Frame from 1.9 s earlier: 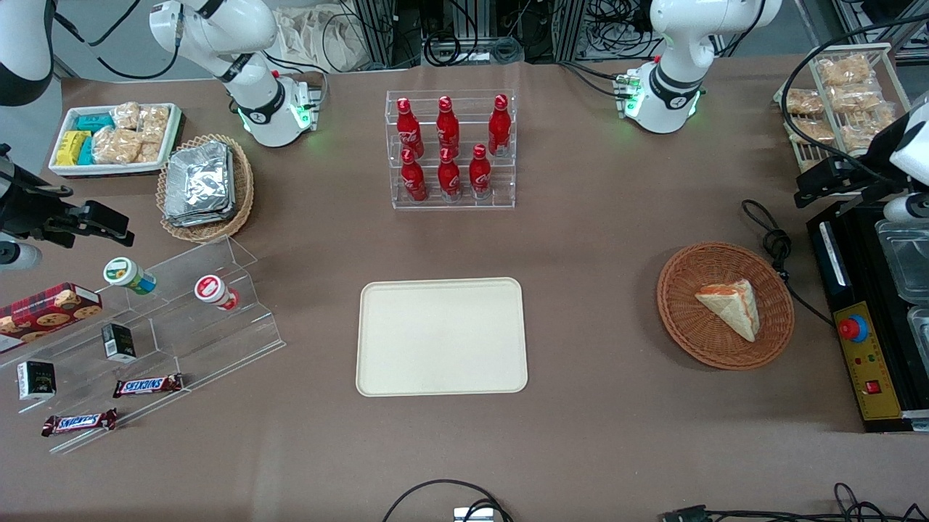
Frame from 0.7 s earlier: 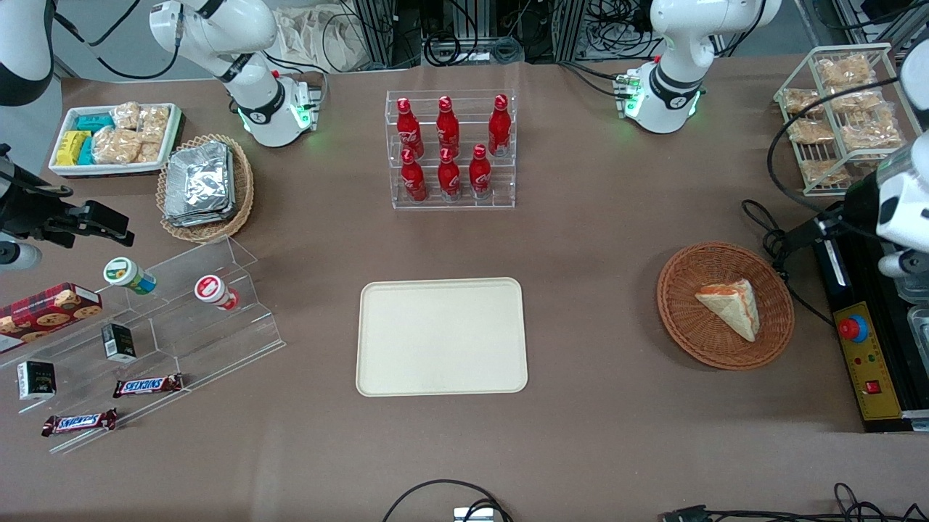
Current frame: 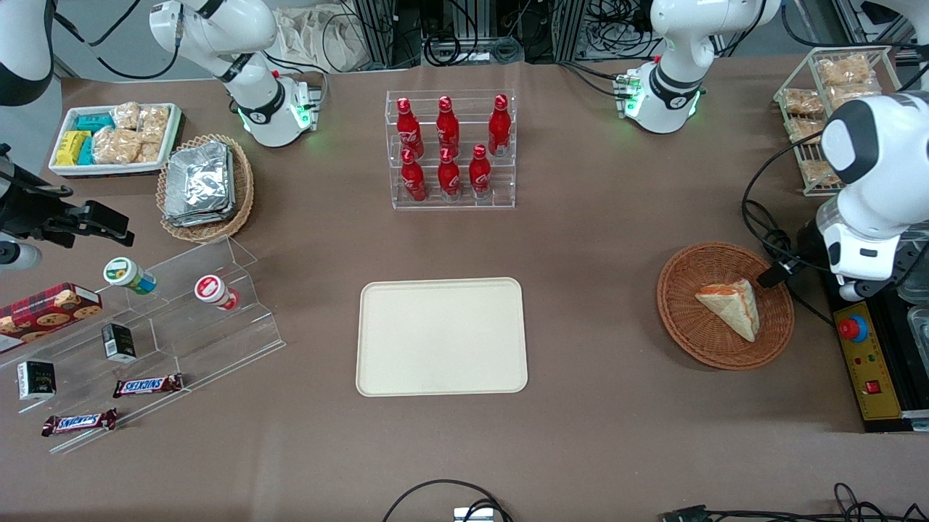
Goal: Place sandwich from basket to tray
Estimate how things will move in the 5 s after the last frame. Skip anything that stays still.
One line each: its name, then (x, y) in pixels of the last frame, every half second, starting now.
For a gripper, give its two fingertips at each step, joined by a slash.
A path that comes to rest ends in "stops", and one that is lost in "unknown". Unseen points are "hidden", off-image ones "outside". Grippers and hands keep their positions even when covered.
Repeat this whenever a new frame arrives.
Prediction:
triangular sandwich: (732, 307) (732, 307) (732, 307) (732, 307) (732, 307) (732, 307) (732, 309) (726, 299) (720, 286) (693, 275) (635, 280)
gripper: (762, 283)/(795, 258) (750, 293)/(776, 265) (746, 303)/(769, 276) (739, 309)/(759, 281) (732, 314)/(749, 286) (728, 315)/(744, 289) (729, 310)/(736, 299) (735, 294)/(743, 289) (722, 277)/(732, 275) (692, 257)/(704, 257) (632, 255)/(644, 255)

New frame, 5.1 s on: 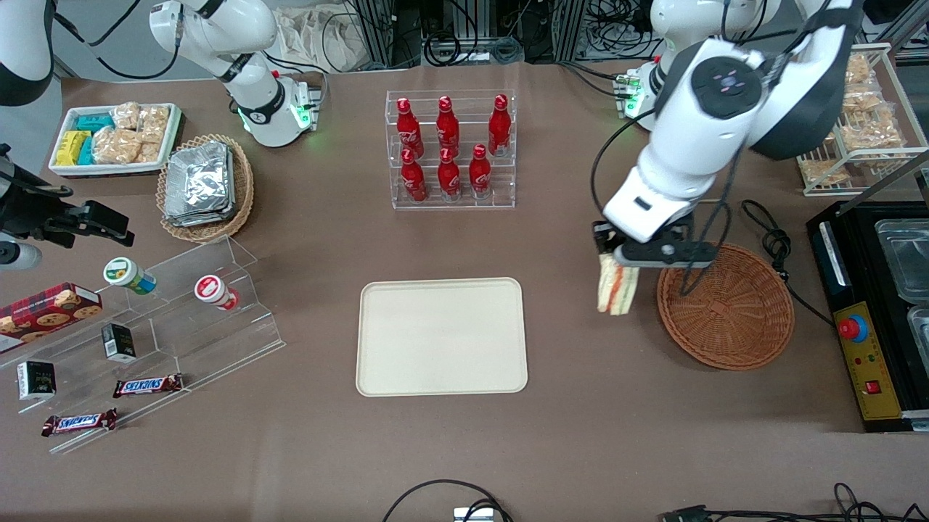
triangular sandwich: (617, 283) (551, 308) (514, 322) (501, 323) stops
gripper: (613, 262)/(625, 262) (535, 291)/(547, 291) (508, 307)/(518, 307) (495, 312)/(505, 312) (492, 317)/(502, 317) (485, 318)/(509, 318) (475, 329)/(514, 322) (516, 325)/(561, 310) (599, 333)/(646, 309) (654, 317)/(705, 295) (694, 296)/(750, 281)

